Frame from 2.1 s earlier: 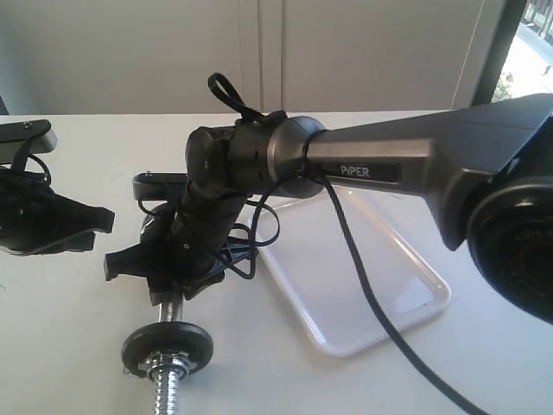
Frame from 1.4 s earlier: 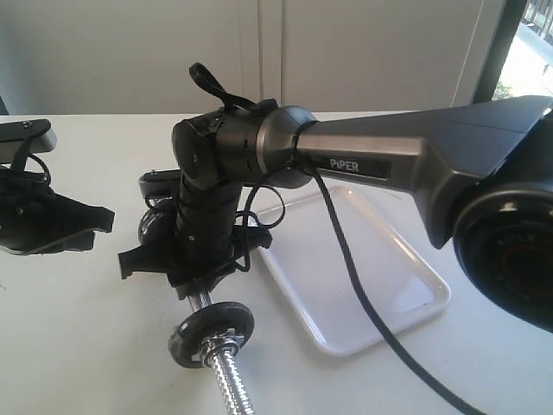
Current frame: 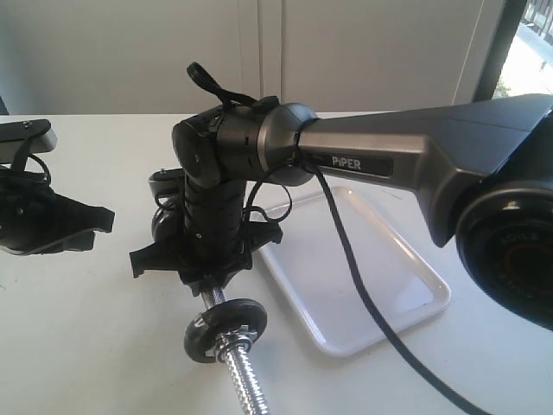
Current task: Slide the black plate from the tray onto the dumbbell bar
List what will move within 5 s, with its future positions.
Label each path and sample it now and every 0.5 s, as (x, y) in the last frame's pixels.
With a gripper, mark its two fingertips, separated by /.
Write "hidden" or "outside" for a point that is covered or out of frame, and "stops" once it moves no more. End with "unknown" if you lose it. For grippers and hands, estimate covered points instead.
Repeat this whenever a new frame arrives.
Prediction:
robot's left gripper: (87, 241)/(91, 241) (87, 241)/(91, 241) (87, 241)/(91, 241) (87, 241)/(91, 241) (66, 194)/(70, 193) outside outside outside outside outside outside
robot's right gripper: (195, 290)/(220, 284) (200, 287)/(228, 280) (188, 289)/(243, 273) (204, 241)/(253, 223) (293, 94)/(294, 94) (466, 106)/(466, 106) outside outside stops

